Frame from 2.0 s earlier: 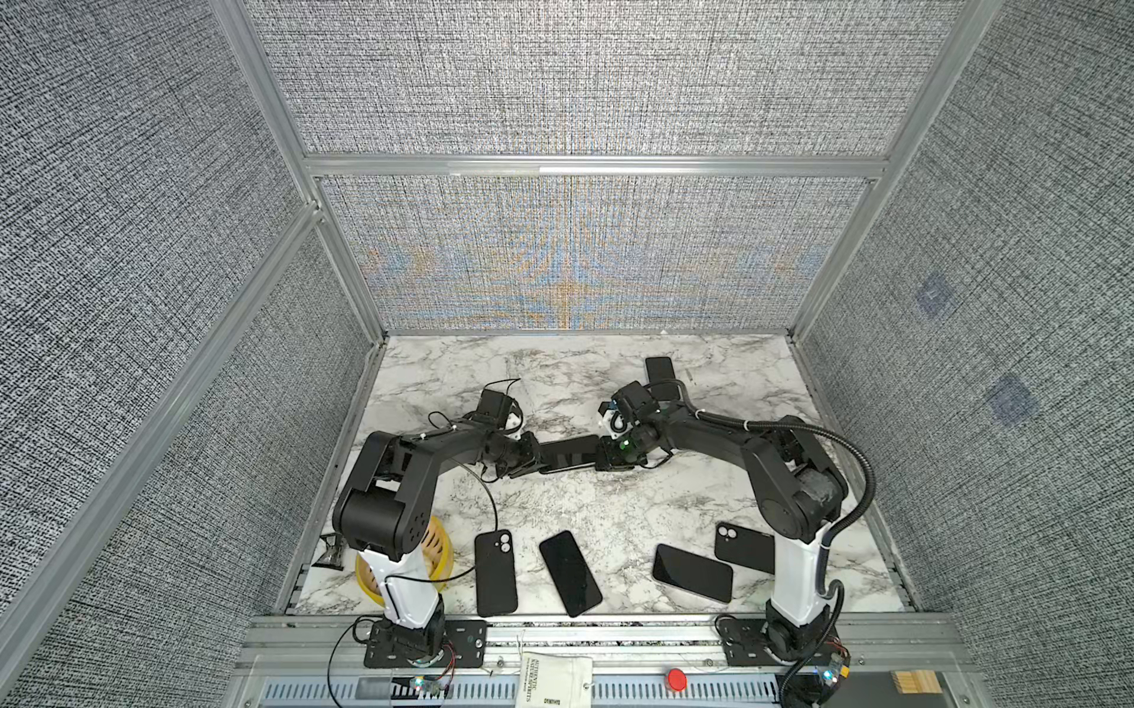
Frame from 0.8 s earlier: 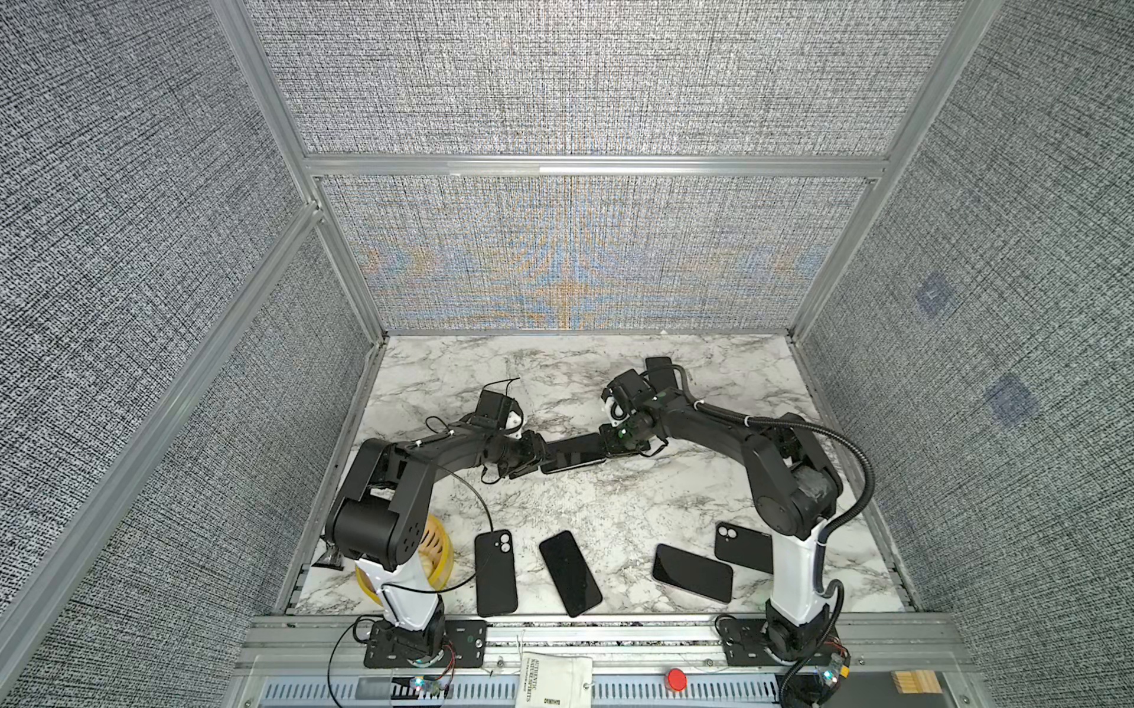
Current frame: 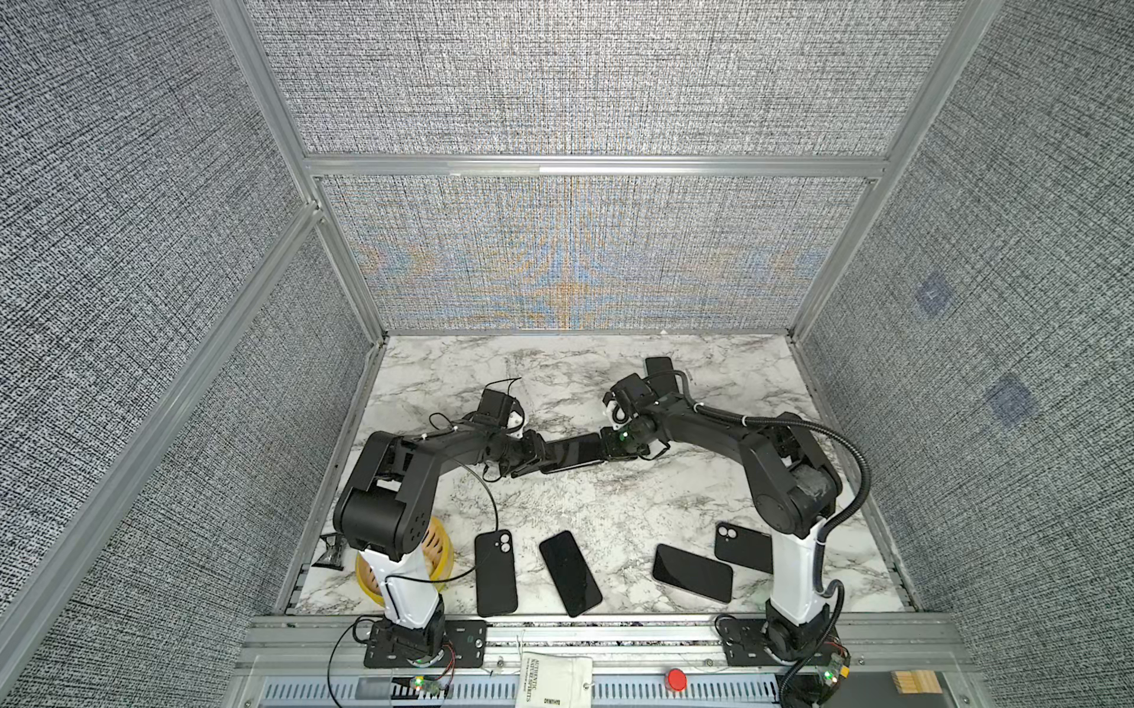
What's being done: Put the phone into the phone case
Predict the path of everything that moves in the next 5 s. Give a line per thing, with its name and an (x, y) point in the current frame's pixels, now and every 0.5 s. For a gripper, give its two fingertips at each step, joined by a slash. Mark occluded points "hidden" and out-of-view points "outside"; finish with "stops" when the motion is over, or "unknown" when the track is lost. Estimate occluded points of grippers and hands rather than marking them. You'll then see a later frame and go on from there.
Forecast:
robot's left gripper: (540, 466)/(556, 458) (540, 467)/(555, 458) (537, 468)/(553, 459) (539, 482)/(559, 472) (551, 478)/(569, 468) (557, 469)/(575, 460) (567, 454)/(583, 444) (571, 492)/(584, 483) stops
robot's right gripper: (600, 457)/(605, 457) (602, 459)/(604, 459) (603, 460)/(607, 460) (588, 429)/(600, 426) (574, 431)/(585, 429) (587, 455)/(597, 453) (596, 473)/(607, 472) (603, 478)/(613, 478) stops

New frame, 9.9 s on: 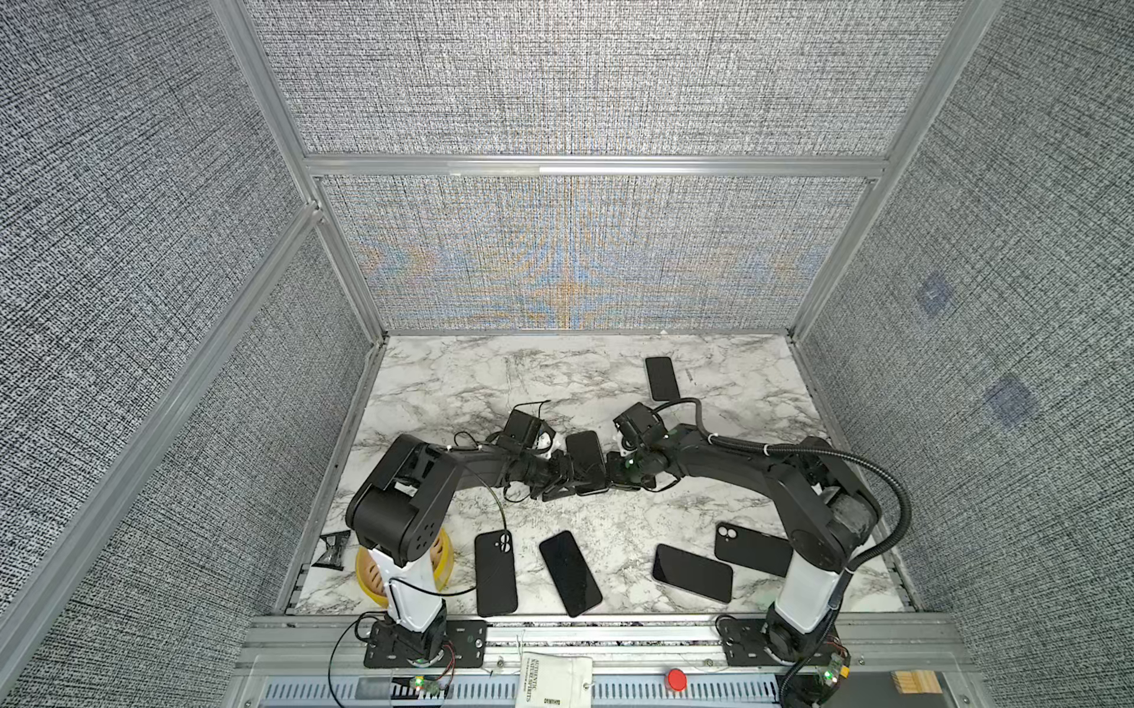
black smartphone: (587, 460) (587, 460) (585, 460) (586, 461) (587, 462) (587, 462) (587, 462) (607, 430) (619, 401) (623, 385) (624, 383)
black phone case: (587, 462) (587, 462) (585, 462) (586, 463) (587, 464) (587, 464) (587, 464) (607, 432) (619, 402) (623, 387) (624, 384)
robot's left gripper: (575, 491)/(591, 481) (576, 491)/(591, 481) (575, 491)/(590, 480) (551, 478)/(571, 467) (516, 485)/(547, 468) (514, 491)/(545, 473) (515, 491)/(547, 473) (520, 484)/(551, 465) (530, 461)/(559, 442) (537, 455)/(564, 436) (537, 455)/(565, 436)
robot's right gripper: (606, 484)/(608, 485) (606, 488)/(608, 488) (606, 485)/(607, 485) (600, 469)/(617, 468) (572, 469)/(606, 461) (572, 470)/(607, 462) (575, 469)/(602, 463) (594, 444)/(622, 441) (610, 396)/(636, 394) (612, 381)/(637, 379) (613, 385)/(637, 383)

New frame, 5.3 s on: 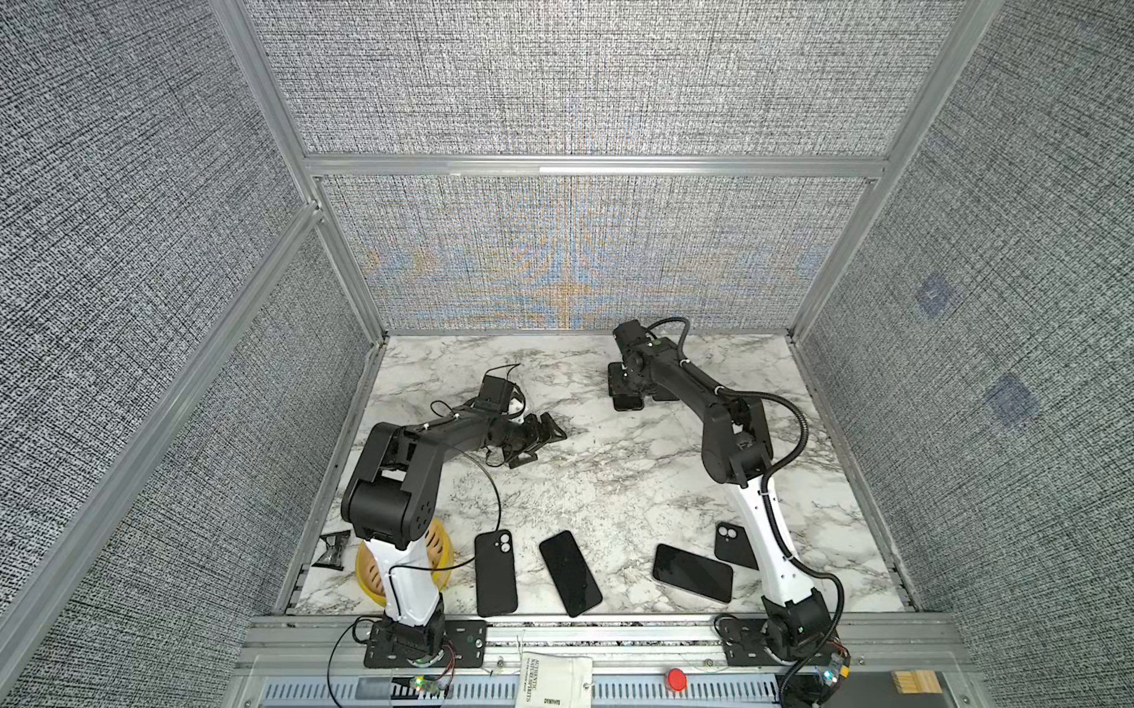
black phone case: (755, 550) (755, 550) (755, 550) (755, 550) (755, 550) (755, 550) (755, 550) (751, 547) (743, 541) (708, 519) (655, 488)
robot's left gripper: (538, 456)/(565, 437) (537, 458)/(564, 439) (536, 455)/(564, 436) (535, 456)/(563, 437) (550, 465)/(580, 450) (569, 479)/(597, 464) (575, 470)/(603, 455) (577, 471)/(604, 456) (578, 471)/(605, 455) (575, 475)/(603, 460) (565, 483)/(592, 467)
robot's right gripper: (615, 389)/(640, 388) (614, 388)/(640, 387) (611, 383)/(640, 382) (612, 374)/(643, 373) (655, 426)/(690, 424) (692, 499)/(730, 501) (704, 528)/(738, 538) (705, 532)/(726, 540) (705, 529)/(707, 530) (682, 505)/(682, 505) (610, 474)/(611, 474)

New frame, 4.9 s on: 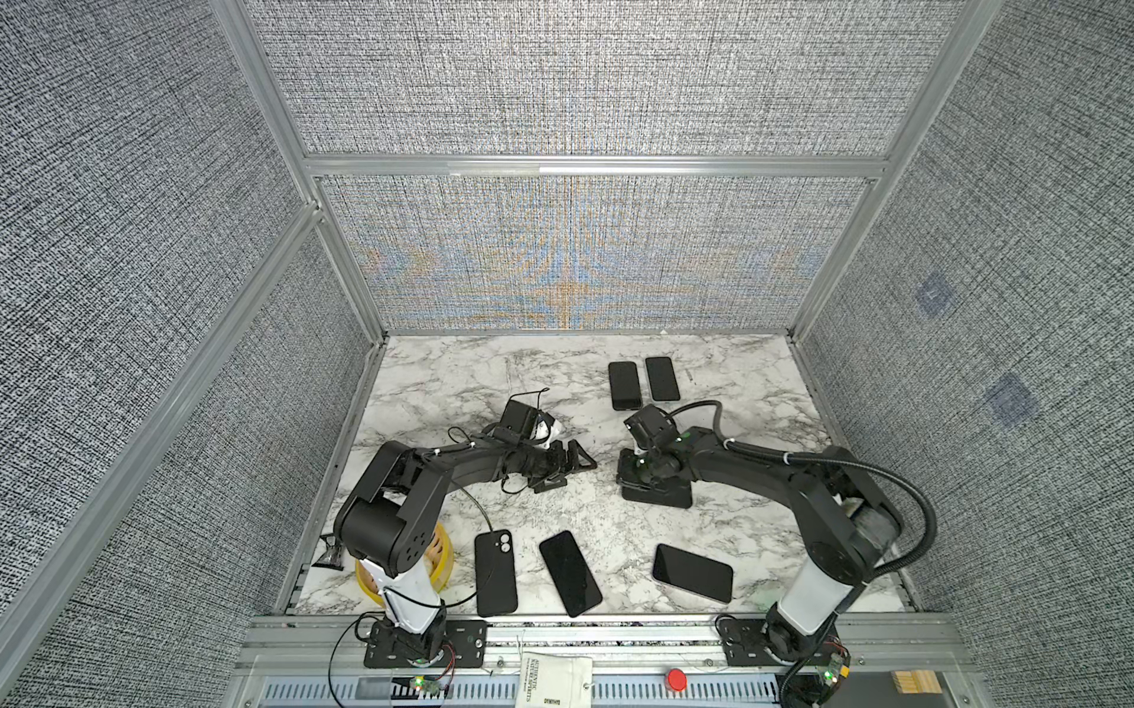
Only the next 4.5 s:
black phone case: (657, 489) (647, 484) (636, 480) (627, 477) (619, 481) (610, 486) stops
black smartphone: (693, 573) (693, 573) (693, 573) (693, 573) (693, 573) (693, 573) (693, 573) (694, 573) (702, 568) (713, 561)
robot's left gripper: (568, 481)/(595, 466) (559, 481)/(587, 466) (573, 488)/(601, 476) (587, 496)/(615, 484) (590, 494)/(617, 482) (589, 487)/(616, 475) stops
robot's right gripper: (623, 479)/(624, 479) (588, 457)/(602, 459) (631, 445)/(651, 446) (637, 463)/(659, 464) (634, 483)/(655, 484) (620, 510)/(642, 509) (649, 554)/(682, 541) (668, 588)/(704, 567) (679, 572)/(718, 559) (686, 556)/(727, 553)

